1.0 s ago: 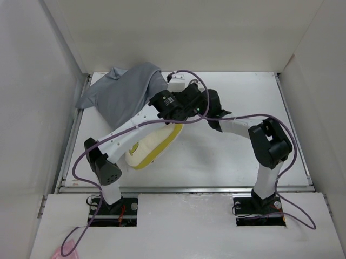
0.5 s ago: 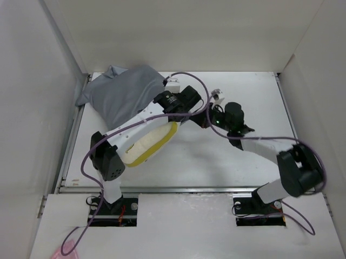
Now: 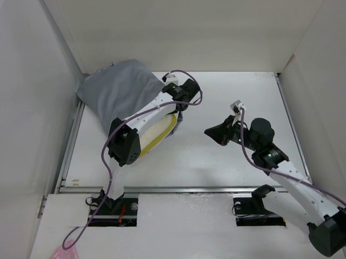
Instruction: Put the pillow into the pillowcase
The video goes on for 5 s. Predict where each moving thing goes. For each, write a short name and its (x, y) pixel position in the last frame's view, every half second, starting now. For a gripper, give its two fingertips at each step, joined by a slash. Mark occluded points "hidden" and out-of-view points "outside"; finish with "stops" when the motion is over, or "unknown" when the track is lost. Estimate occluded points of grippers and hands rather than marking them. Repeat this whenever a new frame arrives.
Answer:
cream pillow with yellow band: (135, 112) (136, 114) (135, 114) (134, 113) (134, 112) (134, 112) (135, 113) (141, 116) (156, 127) (169, 133) (169, 134)
grey pillowcase: (127, 103) (126, 102) (125, 101) (124, 100) (123, 100) (126, 102) (129, 105) (137, 111) (146, 121) (153, 128) (154, 129)
robot's left gripper: (163, 110)/(165, 110) (162, 109)/(164, 109) (161, 107)/(163, 106) (158, 105)/(160, 105) (157, 102)/(159, 102) (157, 101)/(159, 100) (156, 102)/(158, 102) (166, 102)/(168, 101) (180, 119)/(202, 120) (178, 134)/(199, 138) (191, 139)/(203, 143)
robot's right gripper: (204, 131)/(205, 130) (182, 125)/(194, 120) (170, 113)/(178, 108) (177, 117)/(177, 116) (174, 129)/(180, 124) (165, 133)/(172, 127) (167, 108)/(167, 108) (193, 134)/(193, 134) (202, 145)/(202, 145) (212, 141)/(223, 140) (222, 142)/(234, 144)

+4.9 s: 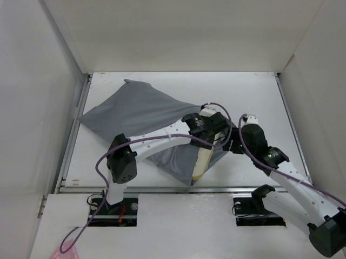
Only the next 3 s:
grey pillowcase: (155, 129) (153, 128) (150, 126) (140, 119) (136, 117) (137, 121) (137, 122)
robot's left gripper: (187, 140)/(203, 145) (195, 141)/(197, 141) (197, 139)/(198, 139) (205, 144)/(207, 145) (204, 142)/(206, 143) (194, 134)/(216, 141) (125, 108)/(147, 98)
robot's right gripper: (221, 142)/(233, 144) (213, 153)/(223, 153) (200, 148)/(201, 148) (184, 136)/(185, 136) (174, 121)/(175, 121) (203, 125)/(209, 128) (234, 98)/(252, 103)

